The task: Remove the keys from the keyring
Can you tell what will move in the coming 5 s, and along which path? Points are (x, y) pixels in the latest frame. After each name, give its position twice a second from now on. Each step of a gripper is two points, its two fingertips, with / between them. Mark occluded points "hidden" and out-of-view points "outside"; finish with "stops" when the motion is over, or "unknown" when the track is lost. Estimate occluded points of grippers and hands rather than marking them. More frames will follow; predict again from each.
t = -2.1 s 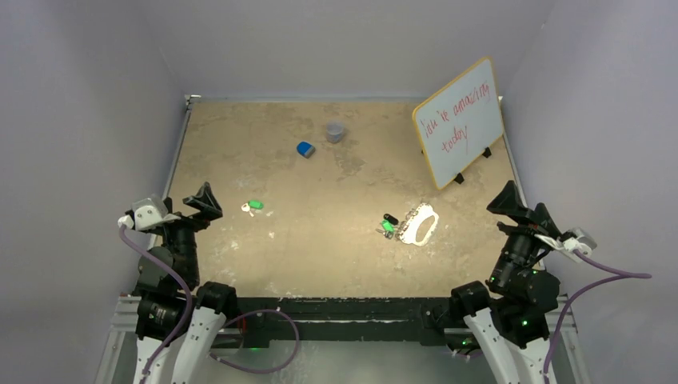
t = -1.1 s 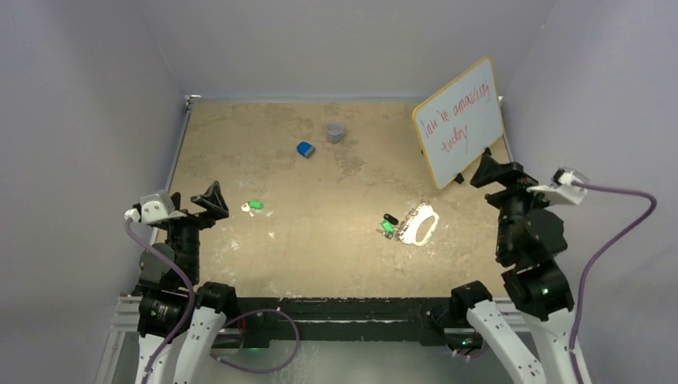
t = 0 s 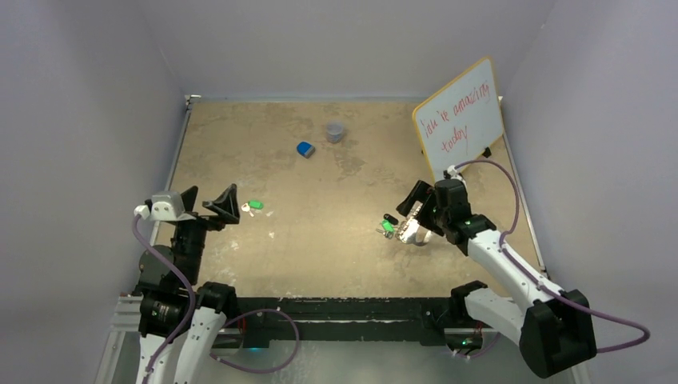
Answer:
large metal keyring plate: (418, 225) (417, 226) (405, 224) (392, 219) (389, 217) (379, 208) (366, 200) (368, 198) (374, 198) stops
key with green tag: (386, 228) (386, 228) (377, 229) (366, 232) (364, 232) (356, 229) (347, 225) (351, 222) (360, 215) stops
key with black tag: (391, 220) (391, 220) (383, 220) (372, 217) (371, 217) (363, 212) (351, 209) (350, 200) (357, 203) (358, 204) hidden
robot's left gripper: (197, 184)/(234, 183) (240, 179)/(268, 182) (233, 177)/(264, 181) (230, 179)/(262, 183) (236, 180)/(267, 185) (249, 184)/(277, 189) (263, 190)/(286, 192) (313, 215)/(335, 223) (328, 217)/(350, 226) (352, 209)/(360, 213) (362, 209)/(366, 211)
robot's right gripper: (399, 208)/(423, 221) (395, 213)/(418, 225) (375, 210)/(398, 219) (355, 204)/(378, 211) (367, 215)/(392, 221) (353, 202)/(377, 205) (340, 201)/(364, 201) (350, 204)/(372, 204) (366, 203)/(389, 205) (372, 202)/(395, 205) (375, 199)/(398, 203)

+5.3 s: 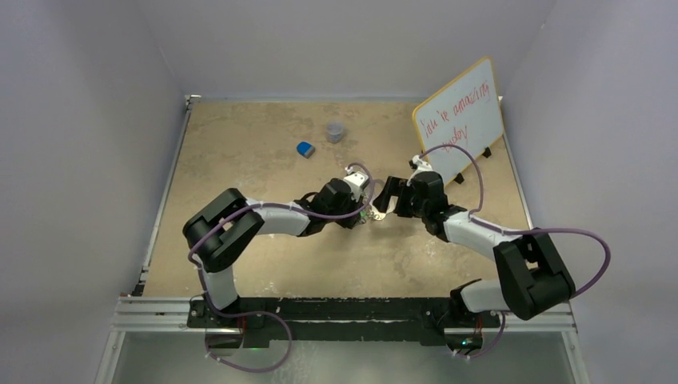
robot's left gripper: (357, 215)/(360, 218) (349, 234)/(351, 235) (350, 216)/(355, 218) (350, 205)/(356, 207) stops
robot's right gripper: (374, 202)/(398, 205) (361, 207)/(383, 207) (360, 209)/(378, 208) (367, 213)/(380, 213) (377, 215)/(380, 215) (372, 206)/(388, 207) (365, 210)/(384, 210) (369, 212)/(389, 212) stops

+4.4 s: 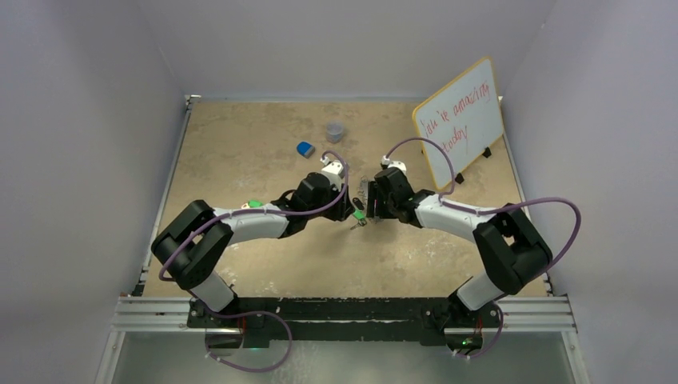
robot's left gripper: (347, 206)/(354, 208) (347, 206)/(354, 209) (347, 206)/(354, 209) (347, 206)/(354, 209) (348, 207)/(354, 209) (348, 207)/(354, 210) (348, 207)/(354, 210) (349, 209)/(356, 211) (355, 207)/(363, 211) (357, 213)/(365, 217) (353, 226)/(358, 229)
robot's right gripper: (369, 210)/(387, 210) (372, 211)/(390, 211) (378, 212)/(392, 212) (375, 210)/(390, 211) (370, 210)/(384, 210) (374, 213)/(384, 213) (379, 218)/(387, 218) (377, 222)/(384, 222) (377, 222)/(381, 222) (376, 222)/(379, 222) (373, 221)/(375, 221)

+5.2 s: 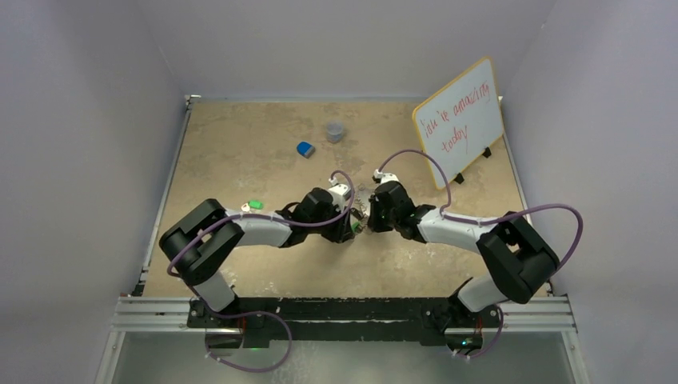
key with green tag: (355, 228) (349, 229) (348, 230) (347, 231) (344, 233) (342, 235) (341, 236) stops
robot's left gripper: (349, 233)/(354, 236) (334, 240)/(342, 244) (343, 218)/(354, 225) (352, 226)/(357, 230) (355, 230)/(356, 231) (350, 235)/(351, 235) (350, 234)/(351, 234) (346, 235)/(347, 235) stops
robot's right gripper: (368, 223)/(370, 223) (365, 224)/(366, 224) (365, 224)/(366, 224) (364, 224)/(366, 224) (365, 225)/(366, 225) (365, 225)/(367, 225) (363, 221)/(366, 220) (356, 215)/(366, 210) (353, 210)/(365, 195) (357, 231)/(360, 217) (356, 232)/(357, 225)

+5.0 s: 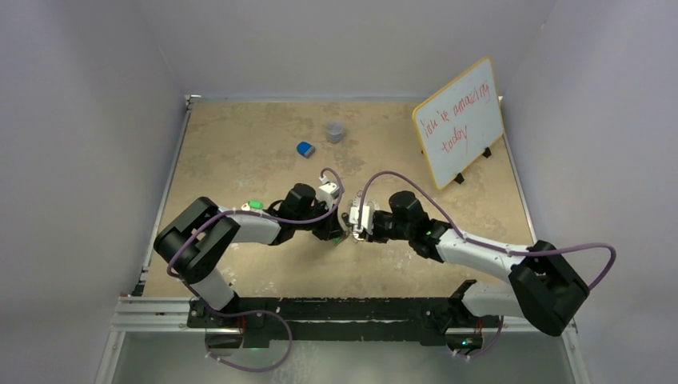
large metal keyring plate: (363, 216) (363, 216) (362, 216) (361, 216) (360, 218) (356, 220) (353, 223) (350, 225) (345, 226) (341, 228) (338, 228)
key with green tag: (337, 239) (337, 239) (337, 239) (336, 239) (333, 238) (329, 238) (324, 238) (320, 239) (317, 241) (313, 244) (311, 244)
robot's left gripper: (344, 233)/(345, 233) (344, 233)/(345, 233) (344, 233)/(344, 233) (344, 233)/(344, 233) (340, 232)/(341, 232) (336, 225)/(337, 226) (326, 226)/(327, 226) (325, 231)/(325, 232) (319, 234)/(319, 234) stops
robot's right gripper: (356, 232)/(357, 224) (354, 238)/(354, 232) (352, 234)/(352, 229) (350, 233)/(350, 233) (348, 228)/(348, 228) (337, 219)/(337, 219) (333, 224)/(333, 224) (337, 234)/(337, 234) (339, 239)/(339, 239) (323, 228)/(324, 221) (320, 232)/(319, 225)

